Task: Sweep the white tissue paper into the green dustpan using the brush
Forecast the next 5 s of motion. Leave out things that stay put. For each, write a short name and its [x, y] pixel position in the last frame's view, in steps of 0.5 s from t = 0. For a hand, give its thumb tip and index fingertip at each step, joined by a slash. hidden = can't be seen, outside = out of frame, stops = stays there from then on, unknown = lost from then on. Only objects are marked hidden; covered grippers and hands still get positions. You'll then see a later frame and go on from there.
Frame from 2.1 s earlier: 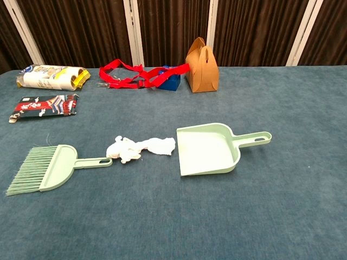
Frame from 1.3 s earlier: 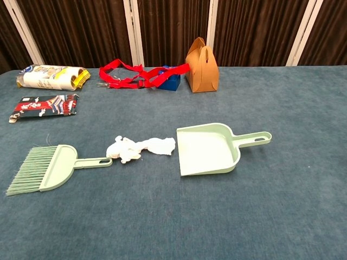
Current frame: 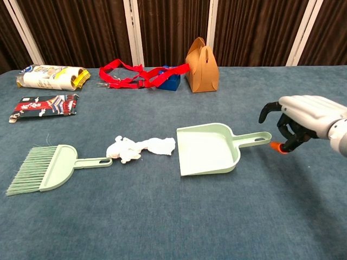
green hand brush: [55, 168] [55, 168] [55, 168] [55, 168] [55, 168] [55, 168] [55, 169] [59, 166] [85, 148] [115, 138] [138, 137]
green dustpan: [215, 148] [215, 148] [215, 142] [218, 144] [222, 145] [225, 147] [228, 150] [226, 148] [226, 149] [223, 144] [217, 149]
left robot hand: outside outside outside outside [47, 146]/[56, 127] [71, 159]/[79, 143] [78, 168]/[85, 153] [87, 167]/[91, 154] [109, 143]/[110, 129] [134, 128]/[134, 114] [159, 128]/[159, 114]
right robot hand: [271, 144]/[261, 122] [258, 146]/[254, 132] [258, 141]/[255, 129] [262, 140]/[258, 127] [265, 141]/[262, 128] [269, 140]/[265, 128] [272, 141]/[267, 129] [270, 142]/[266, 129] [270, 140]/[265, 128] [266, 135]/[261, 122] [261, 135]/[256, 123]

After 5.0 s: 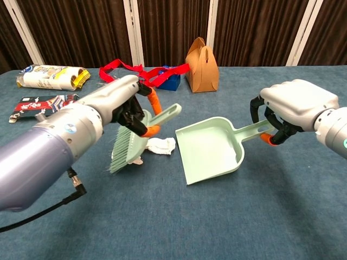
green hand brush: [138, 137] [158, 124] [164, 93] [120, 119] [144, 135] [199, 126] [188, 90] [141, 57] [96, 56] [67, 93] [64, 120]
green dustpan: [217, 149] [217, 147] [220, 149] [216, 152] [217, 155] [220, 154] [219, 154] [219, 158] stops
crumpled white tissue wad: [127, 152] [136, 156] [147, 166] [147, 166] [157, 166] [203, 164] [220, 164] [219, 166] stops
elongated white tissue: [154, 146] [154, 146] [154, 146] [154, 146] [164, 146] [207, 142] [213, 138] [207, 142] [207, 147] stops
left robot hand: [159, 128]/[159, 114] [177, 114]/[177, 99] [172, 81]/[172, 64] [126, 108]/[131, 95] [154, 125]/[157, 111] [210, 116]/[210, 100] [195, 78]/[194, 63] [143, 42]/[146, 29] [94, 42]/[98, 27] [59, 82]/[73, 63] [28, 94]/[63, 49]
right robot hand: [261, 135]/[256, 123] [261, 136]/[257, 123] [265, 137]/[259, 125] [260, 143]/[255, 131] [261, 146]/[257, 134] [264, 145]/[259, 132] [264, 145]/[259, 133] [265, 149]/[255, 130] [271, 145]/[247, 102] [279, 136]/[255, 98] [283, 136]/[259, 98]

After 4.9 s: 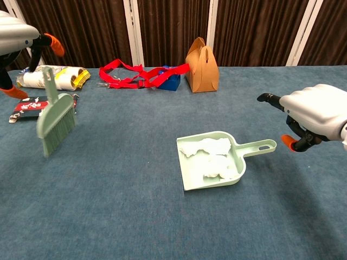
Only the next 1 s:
green hand brush: [56, 115] [98, 139] [98, 139]
left robot hand: [27, 96]/[62, 55] [36, 87]/[66, 25] [0, 106]/[3, 49]
right robot hand: [282, 137]/[258, 99] [287, 132]/[263, 94] [334, 136]/[312, 84]

